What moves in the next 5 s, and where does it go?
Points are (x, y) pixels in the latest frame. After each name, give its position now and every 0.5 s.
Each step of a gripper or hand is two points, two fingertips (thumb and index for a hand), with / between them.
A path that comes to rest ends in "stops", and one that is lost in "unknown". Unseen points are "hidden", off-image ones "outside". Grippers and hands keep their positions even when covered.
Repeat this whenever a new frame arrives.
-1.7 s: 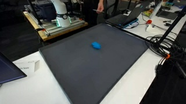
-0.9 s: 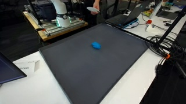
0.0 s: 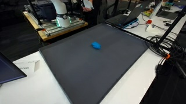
white dough scraper with markers: (88, 4) (88, 3) (88, 2) (90, 2) (99, 2) (99, 4) (102, 7) (107, 15) (112, 26) (113, 35) (111, 41)
human hand on the right: (83, 7)/(87, 11) (84, 7)/(87, 11) (86, 7)/(89, 11) (103, 13)/(104, 14) (110, 7)/(111, 8) (112, 6)/(113, 7) (113, 5)/(114, 7) outside outside outside outside
human hand on the left: outside outside outside outside (91, 2)/(91, 5) (92, 1)/(92, 4) (92, 1)/(91, 4) (93, 0)/(92, 3) (95, 0)/(94, 3) stops
gripper: (84, 6)/(88, 1) (86, 4)/(87, 2) (87, 3)/(88, 2) (90, 2)/(91, 1) (99, 2)/(100, 2) (100, 4)/(101, 4) (101, 6)/(101, 6) (108, 15)/(108, 14) (114, 25)/(114, 25) (114, 35)/(114, 35) (112, 41)/(112, 41)

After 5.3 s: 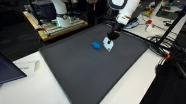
white dough scraper with markers: (108, 44) (108, 42) (109, 40) (109, 39) (105, 40) (101, 42) (98, 45) (98, 44) hidden hidden (95, 48)
human hand on the right: outside outside outside (108, 5)/(109, 7) outside outside outside outside outside outside (108, 2)/(109, 3)
gripper: (109, 44)/(109, 44) (106, 45)/(106, 45) (108, 43)/(109, 43) (110, 39)/(110, 39) (105, 41)/(106, 41) (101, 43)/(101, 43) (98, 45)/(98, 44) (97, 46)/(98, 46) (92, 46)/(92, 46) (93, 47)/(93, 47) (93, 50)/(93, 49)

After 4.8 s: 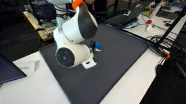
white dough scraper with markers: (95, 49) (94, 46) (94, 46) (95, 50) (96, 48) (97, 47) (97, 42) (97, 39) (94, 31) (95, 31) (96, 32)
human hand on the right: (108, 1)/(110, 3) (108, 2)/(109, 4) (108, 2)/(109, 4) (108, 2)/(109, 4) (108, 3)/(109, 5) (107, 4)/(108, 6) (107, 4)/(109, 6) (108, 4)/(109, 6) (108, 5)/(109, 7) outside outside
gripper: (93, 50)/(94, 49) (91, 47)/(91, 46) (91, 47)/(91, 47) (92, 52)/(92, 52) (92, 53)/(93, 53) (95, 50)/(95, 49) (97, 41)/(97, 41) (97, 40)/(97, 39) (95, 31)/(95, 31) (97, 29)/(97, 29) (97, 31)/(97, 31)

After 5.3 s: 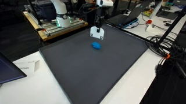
white dough scraper with markers: (97, 33) (98, 36) (98, 40) (98, 41) (97, 43) (96, 44) (96, 45) (93, 45) (89, 43) (85, 36) (82, 30)
gripper: (98, 32)/(99, 32) (100, 36)/(100, 36) (100, 39)/(100, 39) (99, 41)/(99, 40) (98, 42)/(98, 42) (97, 44)/(97, 44) (97, 44)/(97, 44) (95, 45)/(95, 45) (89, 44)/(89, 44) (80, 40)/(80, 40) (82, 29)/(82, 29)

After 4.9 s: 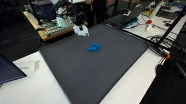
white dough scraper with markers: (81, 31) (86, 27) (92, 24) (96, 21) (98, 23) (100, 25) (102, 28) (102, 30) (103, 32) (103, 34) (104, 36)
human hand on the right: (107, 3)/(108, 5) (108, 3)/(109, 5) (109, 4)/(110, 6) (110, 4)/(111, 6) outside outside outside (105, 2)/(108, 3) stops
human hand on the left: (91, 1)/(90, 4) (91, 1)/(90, 3) (92, 1)/(90, 3) (92, 1)/(91, 3) (94, 1)/(93, 3) (97, 1)/(96, 4) (99, 1)/(98, 4) stops
gripper: (81, 30)/(82, 30) (89, 21)/(89, 21) (94, 20)/(94, 20) (96, 20)/(97, 20) (99, 21)/(99, 21) (102, 24)/(102, 24) (103, 28)/(104, 28) (103, 28)/(103, 29) (103, 31)/(103, 31) (105, 35)/(105, 35) (106, 33)/(106, 34)

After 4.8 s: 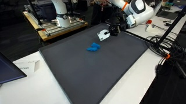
white dough scraper with markers: (103, 35) (105, 38) (107, 41) (108, 44) (110, 48) (109, 46) (108, 45) (105, 42) (99, 39) (91, 35) (89, 31)
human hand on the left: (102, 1)/(101, 4) (98, 1)/(97, 4) (95, 1)/(93, 4) (92, 1)/(90, 4) (90, 1)/(89, 4) (90, 1)/(89, 4) (90, 1)/(89, 4) (90, 1)/(89, 4) outside (90, 1)/(89, 4) (90, 1)/(89, 4)
gripper: (105, 34)/(105, 34) (107, 33)/(107, 34) (109, 38)/(109, 39) (109, 44)/(109, 44) (111, 48)/(111, 48) (114, 52)/(114, 51) (109, 48)/(109, 47) (105, 43)/(106, 42) (98, 39)/(98, 39) (89, 35)/(89, 34) (85, 32)/(85, 32)

